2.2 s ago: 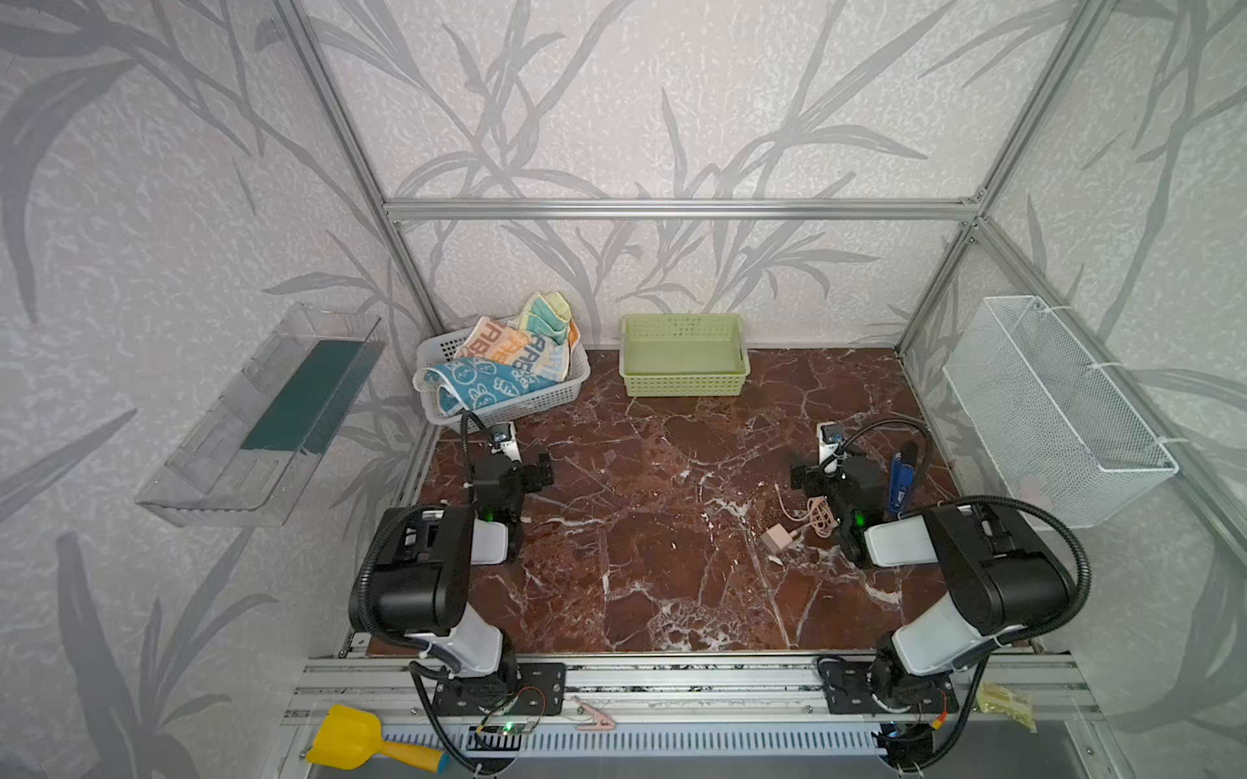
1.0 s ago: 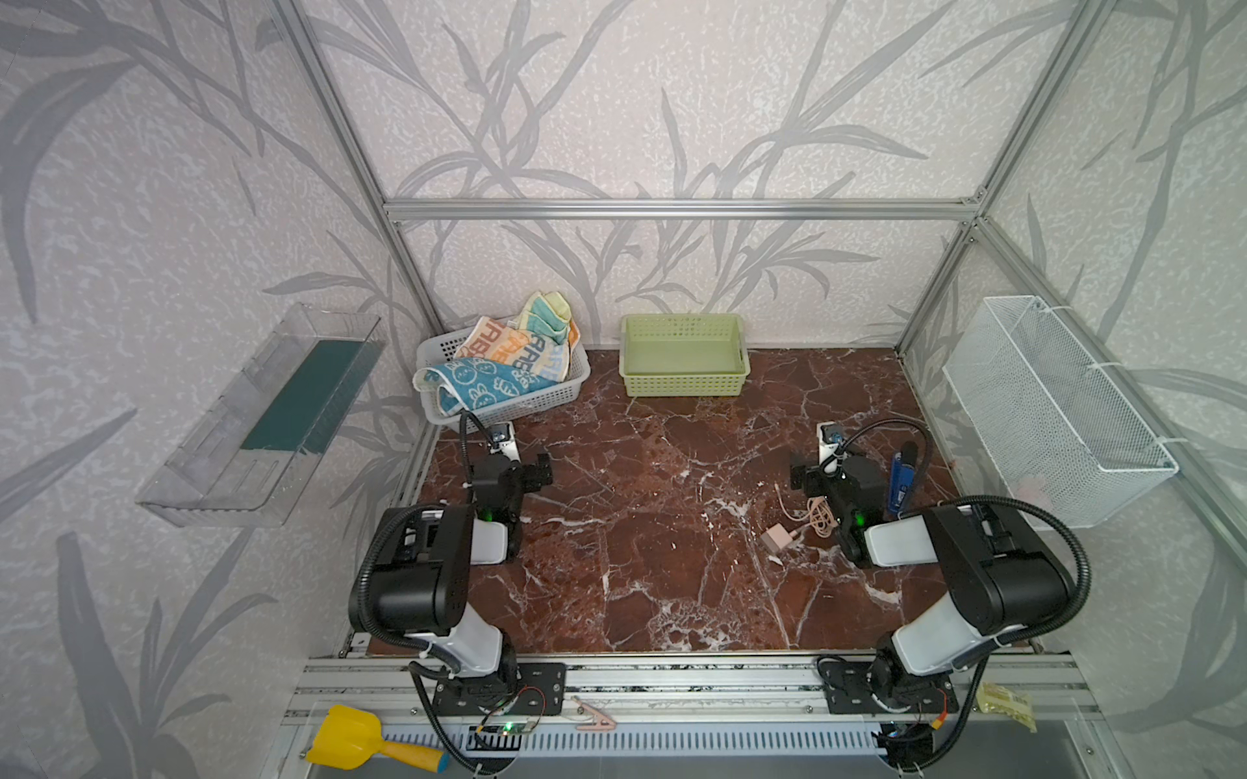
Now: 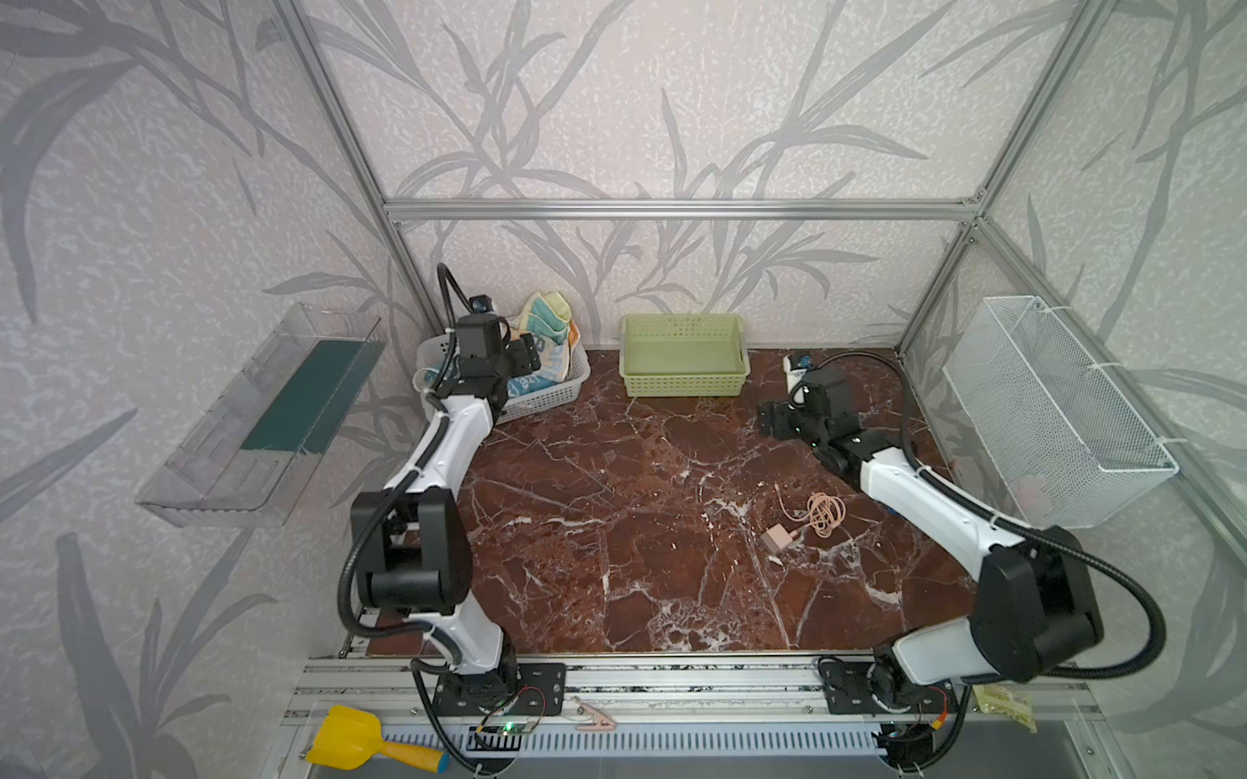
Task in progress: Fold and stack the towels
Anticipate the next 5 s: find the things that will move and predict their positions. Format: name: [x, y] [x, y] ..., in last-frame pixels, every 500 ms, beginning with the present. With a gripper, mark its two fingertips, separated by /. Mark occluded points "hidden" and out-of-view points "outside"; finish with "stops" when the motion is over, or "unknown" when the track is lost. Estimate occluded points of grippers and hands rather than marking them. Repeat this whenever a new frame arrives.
striped RABBIT print towel: [516, 349] [516, 349] [516, 348] [543, 323] [571, 370] [575, 488] [575, 514] [575, 514] [581, 512] [611, 491] [655, 459]
robot's left gripper: [495, 347]/[532, 340] [548, 363]/[574, 358] [563, 355]/[563, 355] [545, 300]/[545, 300] [558, 259]/[558, 259] [581, 434]/[604, 431] [614, 487]/[635, 488] [607, 511]/[629, 505] [620, 516]/[629, 508] [615, 487]/[615, 487] [580, 406]/[580, 406]
robot's right gripper: [756, 405]/[803, 398] [679, 426]/[717, 413] [677, 432]/[715, 419] [676, 417]/[715, 404] [704, 406]/[747, 391] [700, 461]/[732, 450] [673, 501]/[695, 494] [655, 494]/[679, 488] [649, 484]/[666, 480] [673, 476]/[675, 476] [739, 392]/[741, 391]

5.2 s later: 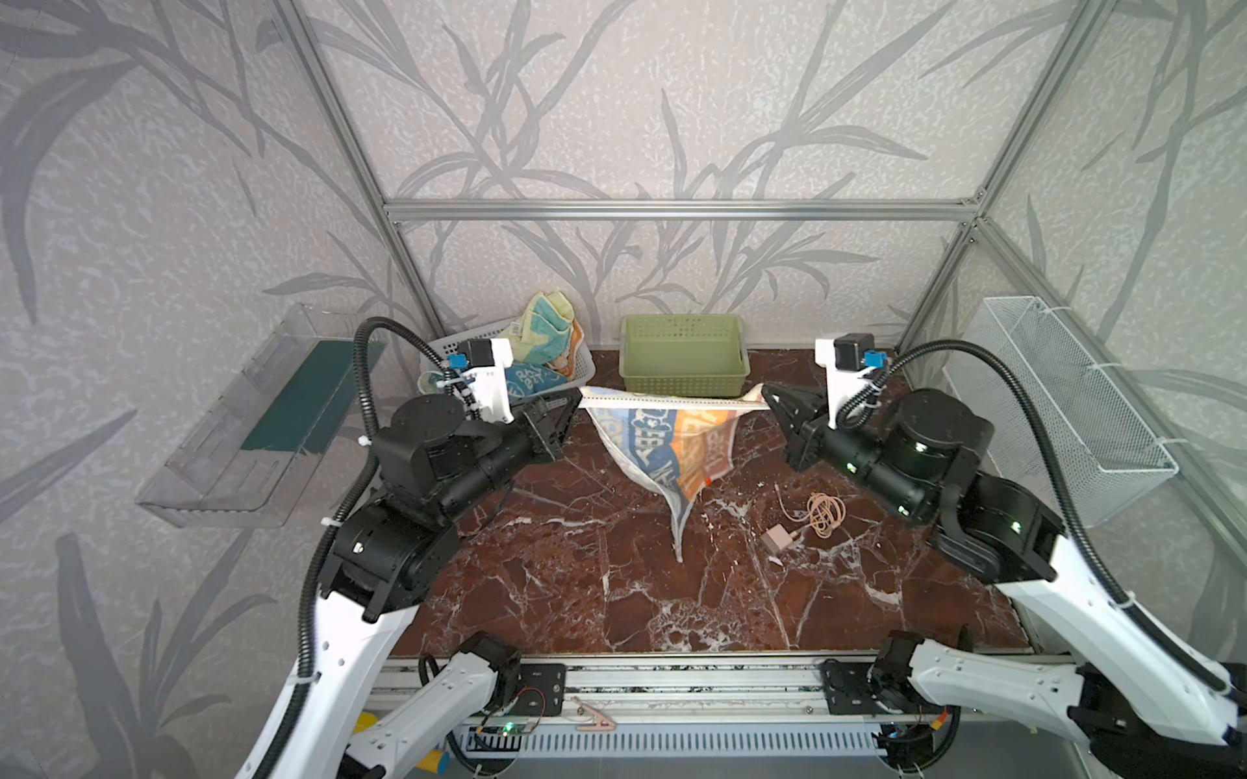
striped RABBIT print towel: [672, 446] [677, 479] [682, 512] [670, 510] [670, 508] [672, 534] [674, 535] [676, 540] [676, 544] stops
robot's left gripper: [574, 410]/[574, 410] [547, 451]/[547, 451] [592, 398]/[592, 398] [609, 392]/[609, 392] [601, 395]/[601, 395] [604, 487]/[604, 487] [602, 468]/[602, 468] [612, 533]/[612, 533] [609, 523]/[609, 523] [613, 572]/[613, 572] [617, 590]/[617, 590]
robot's right gripper: [766, 386]/[768, 385] [768, 419]/[770, 417] [737, 378]/[738, 377] [710, 404]/[711, 404] [714, 393]/[715, 393] [726, 481]/[727, 481] [729, 454]/[730, 455] [741, 512]/[742, 512] [748, 510]/[749, 510] [752, 560]/[753, 560] [753, 579]/[754, 579]

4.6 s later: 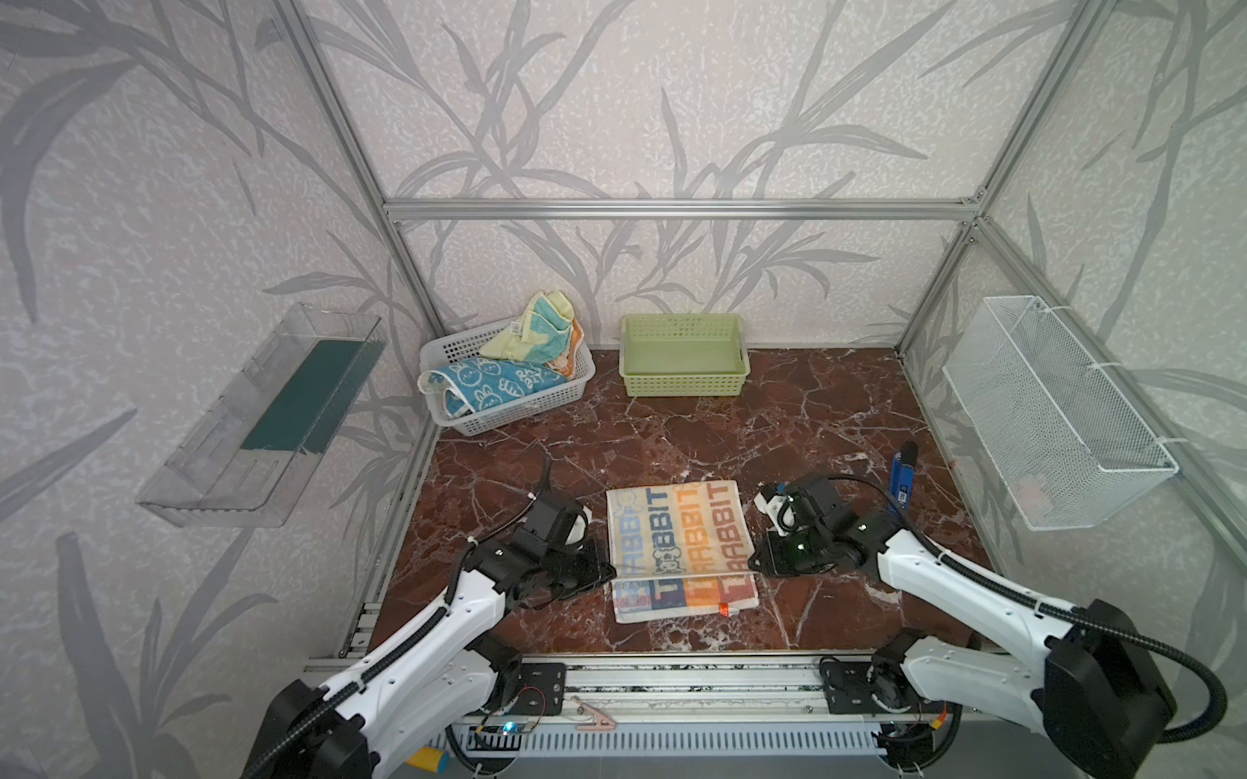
striped RABBIT print towel: [680, 551] [682, 553] [684, 555] [689, 566] [693, 569] [692, 569] [665, 539] [659, 525] [657, 524] stops
robot's left gripper: [614, 577]/[614, 577] [618, 595]/[618, 595] [617, 599]/[617, 599] [619, 612]/[619, 612] [592, 622]/[610, 615] [633, 583]/[644, 582] [633, 552]/[642, 549] [614, 520]/[628, 517] [583, 470]/[600, 461] [592, 469]/[606, 460] [603, 455]/[603, 455]
robot's right gripper: [753, 565]/[754, 565] [753, 582]/[754, 582] [753, 585]/[755, 585] [761, 596]/[762, 595] [768, 609]/[792, 607] [742, 590]/[758, 587] [696, 553]/[707, 550] [684, 484]/[707, 483] [689, 461]/[710, 461] [694, 459]/[714, 461] [698, 460]/[700, 460]

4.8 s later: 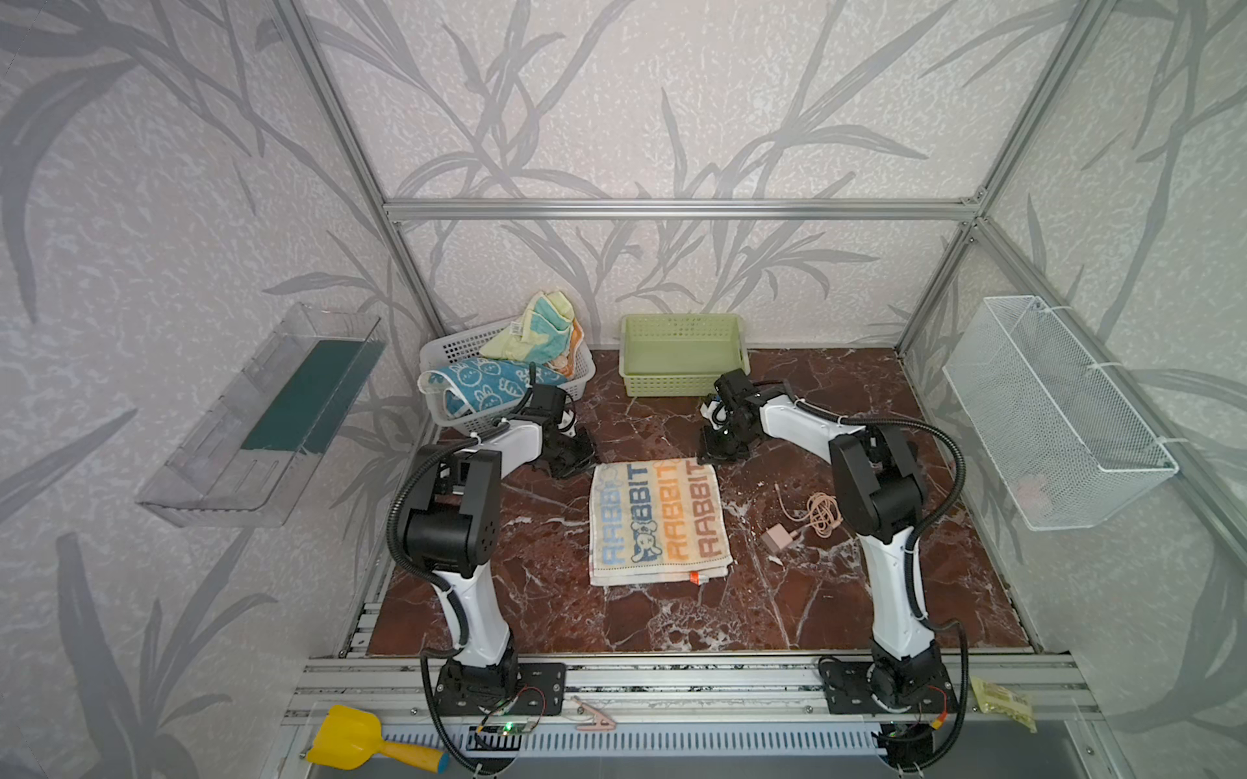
striped RABBIT print towel: [659, 522] [662, 503] [666, 485] [661, 490] [655, 501] [657, 508] [657, 518] [657, 525] stops
robot's left gripper: [601, 460]/[604, 459] [600, 438]/[600, 438] [597, 453]/[597, 453] [591, 455]/[591, 455] [589, 447]/[589, 447] [588, 466]/[588, 466] [584, 489]/[584, 489] [586, 524]/[586, 524] [585, 538]/[585, 538] [565, 548]/[575, 542] [606, 547]/[617, 545]
robot's right gripper: [697, 461]/[703, 462] [705, 448]/[706, 448] [724, 446]/[725, 445] [722, 447]/[724, 447] [700, 444]/[701, 443] [707, 460]/[709, 459] [710, 471]/[711, 470] [715, 508]/[715, 507] [720, 520]/[721, 519] [723, 534]/[744, 528] [720, 543]/[746, 544]

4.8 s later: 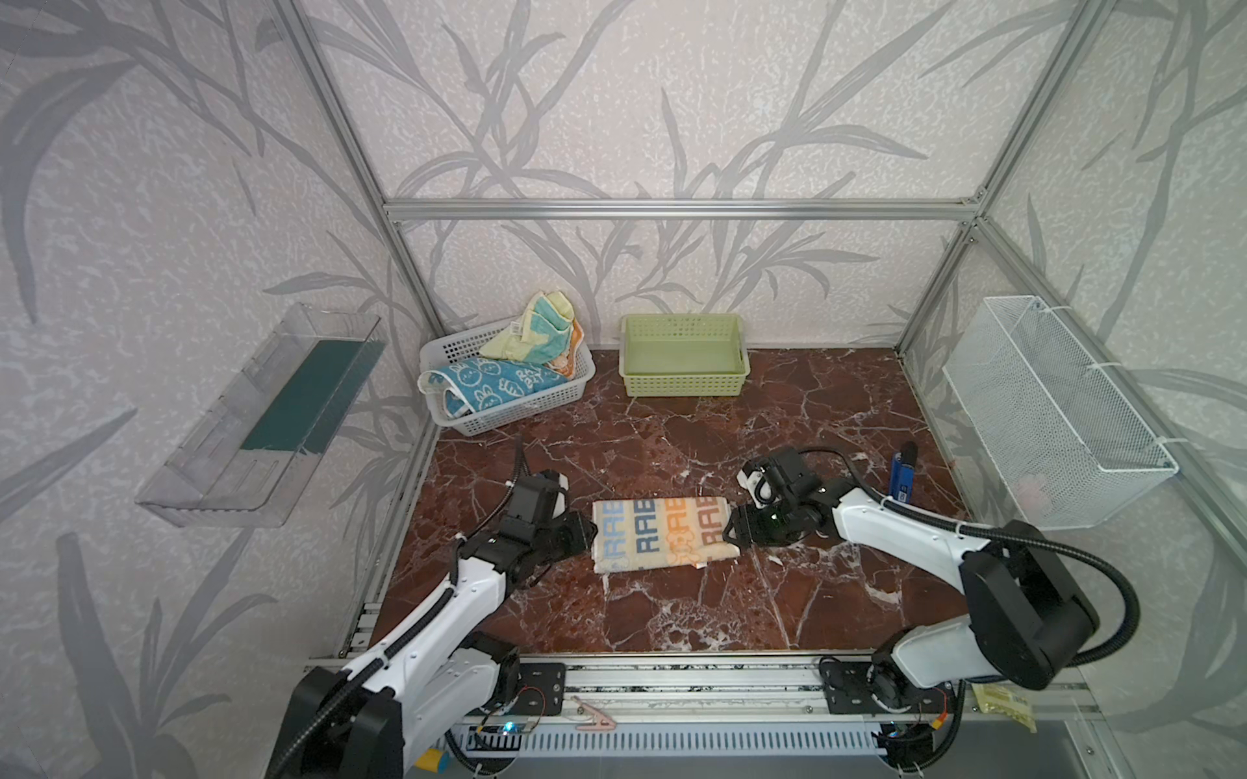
striped RABBIT print towel: [662, 534] [659, 524] [655, 514] [636, 456] [636, 393] [662, 354] [679, 364] [696, 374] stops
robot's left gripper: [589, 535]/[600, 532] [610, 553]/[621, 551] [599, 543]/[613, 540] [581, 452]/[595, 448] [599, 413]/[612, 409] [615, 387]/[627, 383] [616, 389]/[628, 385] [615, 396]/[627, 392] [585, 359]/[601, 354] [539, 330]/[562, 326] [553, 327]/[572, 318]
robot's right gripper: [724, 537]/[749, 537] [704, 533]/[730, 536] [696, 516]/[699, 516] [661, 436]/[663, 435] [648, 362]/[651, 362] [708, 345]/[710, 345] [710, 367]/[712, 367] [720, 355]/[749, 356] [718, 339]/[747, 338] [680, 389]/[708, 384] [683, 401]/[710, 397]

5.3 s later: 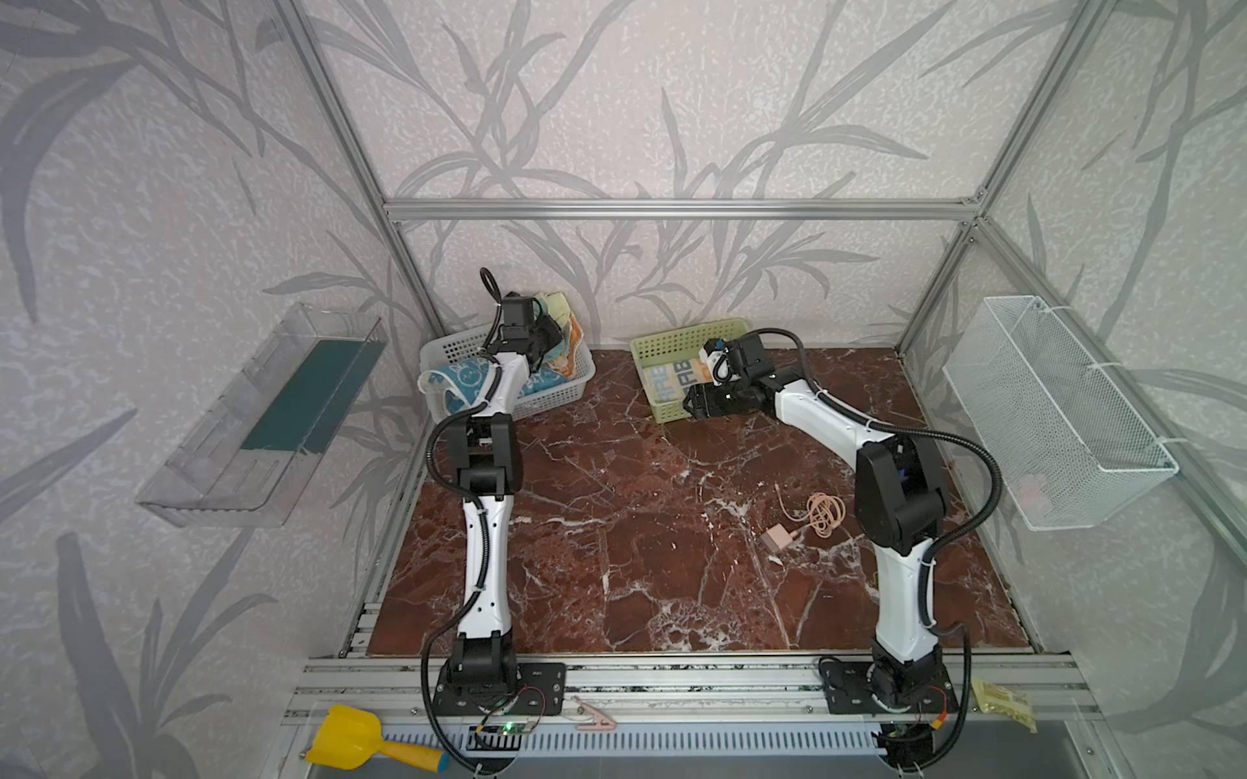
yellow and teal towel: [536, 329] [526, 323] [517, 301] [606, 454] [625, 487] [625, 487] [625, 487] [625, 487] [625, 484] [622, 476] [632, 462]
robot's left gripper: [554, 324]/[558, 322] [546, 313]/[546, 313] [501, 254]/[501, 254] [628, 463]/[654, 470] [577, 456]/[598, 454] [558, 486]/[572, 477] [571, 487]/[583, 479] [557, 472]/[571, 461] [561, 472]/[571, 464] [562, 459]/[562, 459] [579, 443]/[579, 443]
robot's right gripper: [684, 404]/[711, 400] [689, 398]/[715, 393] [700, 408]/[727, 401] [721, 472]/[748, 467] [699, 481]/[723, 476] [666, 467]/[678, 464] [653, 466]/[667, 463] [657, 462]/[658, 462] [657, 460]/[657, 459] [667, 457]/[668, 457] [693, 416]/[694, 416]

